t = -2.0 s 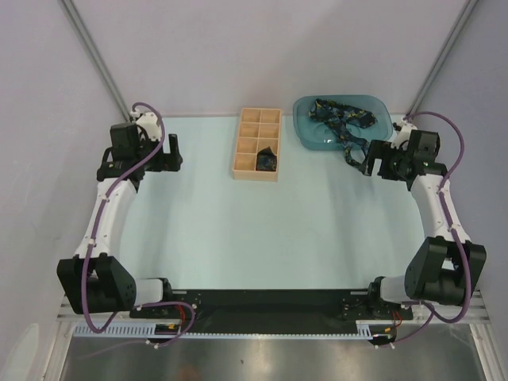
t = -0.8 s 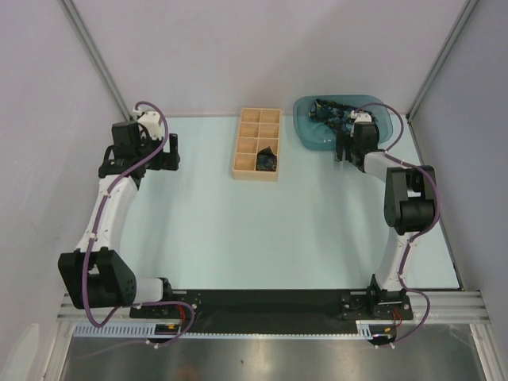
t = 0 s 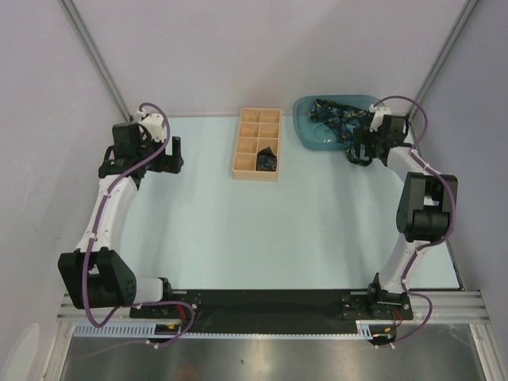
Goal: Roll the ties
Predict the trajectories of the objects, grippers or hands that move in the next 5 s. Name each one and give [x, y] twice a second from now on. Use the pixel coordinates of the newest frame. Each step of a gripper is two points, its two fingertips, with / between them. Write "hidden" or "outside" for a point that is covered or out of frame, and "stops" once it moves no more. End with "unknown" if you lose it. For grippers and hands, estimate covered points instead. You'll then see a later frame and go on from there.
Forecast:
long dark floral tie: [342, 122] [342, 122] [342, 122] [339, 118] [373, 73] [454, 96] [430, 131] [315, 227] stops
robot's left gripper: [156, 157]/[182, 162] [157, 161]/[182, 166] [158, 161]/[184, 166] [159, 161]/[185, 166] [161, 148]/[186, 153] [171, 141]/[194, 144] [169, 155]/[191, 159] [162, 173]/[181, 181] [220, 206]/[223, 229] [241, 216]/[240, 241] [255, 221]/[253, 237]
robot's right gripper: [354, 151]/[378, 149] [335, 156]/[357, 151] [344, 152]/[359, 151] [356, 129]/[356, 129] [385, 35]/[385, 35] outside [370, 100]/[370, 100] [275, 197]/[288, 173] [347, 244]/[361, 228] [352, 262]/[361, 249] [362, 252]/[366, 246]

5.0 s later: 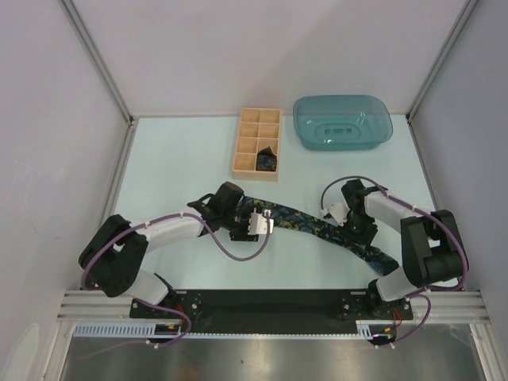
long dark floral tie: [317, 229] [312, 228] [300, 227] [300, 223] [302, 223] [302, 220] [303, 219] [303, 218] [302, 216] [301, 213] [301, 212]
robot's left gripper: [255, 221]/[253, 237] [247, 223]/[247, 224] [184, 197]/[190, 206] [190, 194]/[195, 215] [203, 207]/[200, 224] [197, 204]/[197, 204] [196, 209]/[196, 209] [191, 214]/[191, 214] [191, 214]/[191, 214] [191, 205]/[192, 211] [194, 201]/[196, 217]
robot's right gripper: [362, 252]/[366, 246] [367, 246]/[368, 245] [366, 237]/[366, 236] [361, 226]/[361, 225] [360, 225]/[360, 224] [359, 224]/[360, 223] [359, 227]/[362, 214] [368, 229]/[370, 221] [370, 216]/[371, 209] [372, 208]/[373, 200] [367, 209]/[370, 198]

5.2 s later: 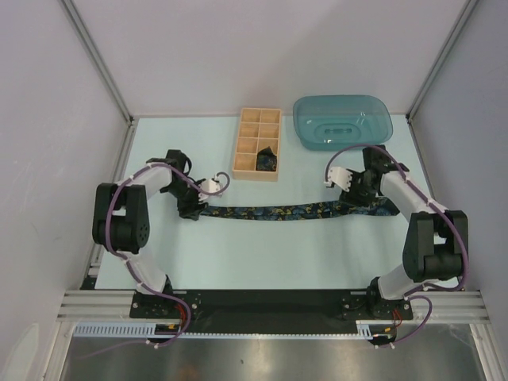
robot's left gripper: [197, 205]/[197, 219] [191, 214]/[191, 228] [177, 208]/[180, 225] [180, 209]/[182, 226] [182, 213]/[183, 224] [197, 211]/[197, 220] [203, 212]/[203, 220] stops
robot's right gripper: [356, 205]/[359, 190] [302, 192]/[310, 179] [233, 195]/[239, 193] [211, 212]/[213, 211] [210, 214]/[211, 214] [209, 214]/[210, 214] [204, 213]/[208, 213] [201, 211]/[207, 213] [199, 211]/[204, 214] [203, 217]/[210, 220] [201, 216]/[207, 219]

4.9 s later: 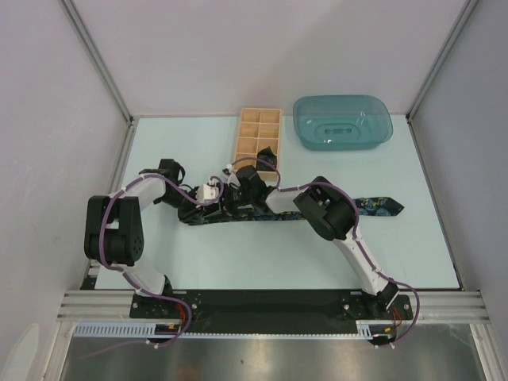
robot's left gripper: [202, 215]/[203, 223] [202, 213]/[202, 223] [193, 206]/[195, 222] [196, 212]/[196, 216] [208, 210]/[207, 215] [212, 209]/[212, 215] [212, 206]/[211, 227] [219, 204]/[217, 226] [218, 214]/[217, 221] stops
robot's right gripper: [202, 217]/[208, 220] [203, 217]/[203, 217] [212, 217]/[212, 217] [211, 218]/[211, 218] [215, 214]/[222, 217] [218, 211]/[223, 215] [221, 214]/[221, 214] [221, 215]/[221, 215] [220, 215]/[220, 215] [232, 204]/[235, 205] [220, 212]/[226, 216]

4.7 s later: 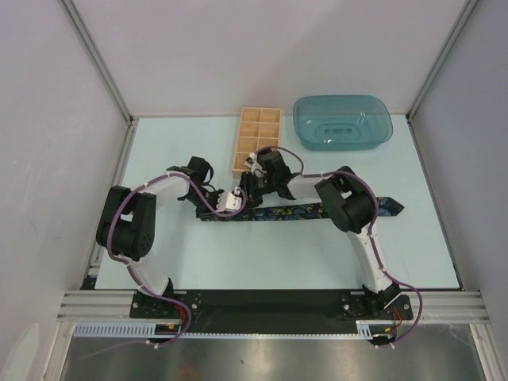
robot's left gripper: [218, 215]/[217, 220] [218, 215]/[217, 220] [218, 215]/[217, 220] [217, 215]/[216, 220] [205, 201]/[205, 218] [208, 209]/[208, 218] [224, 209]/[223, 217] [222, 214]/[221, 220] [222, 214]/[221, 220] [220, 210]/[220, 222] [216, 206]/[216, 219]
robot's right gripper: [229, 206]/[233, 209] [219, 213]/[224, 216] [219, 216]/[221, 217] [219, 215]/[220, 215] [225, 217]/[225, 217] [226, 217]/[226, 217] [226, 217]/[226, 217] [231, 217]/[233, 218] [227, 211]/[232, 214] [229, 215]/[229, 215] [233, 216]/[233, 216]

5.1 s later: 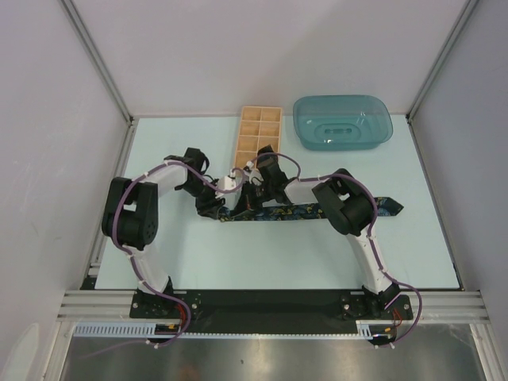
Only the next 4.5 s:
robot's left gripper: [218, 208]/[218, 218] [229, 209]/[229, 218] [229, 214]/[229, 219] [229, 214]/[229, 219] [229, 213]/[229, 219] [228, 207]/[227, 222] [230, 202]/[228, 223] [233, 206]/[232, 221] [233, 211]/[232, 216] [225, 188]/[227, 211]
robot's right gripper: [233, 216]/[233, 216] [234, 216]/[234, 216] [233, 215]/[236, 216] [236, 208]/[242, 211] [234, 209]/[237, 211] [240, 212]/[240, 212] [241, 211]/[241, 211] stops

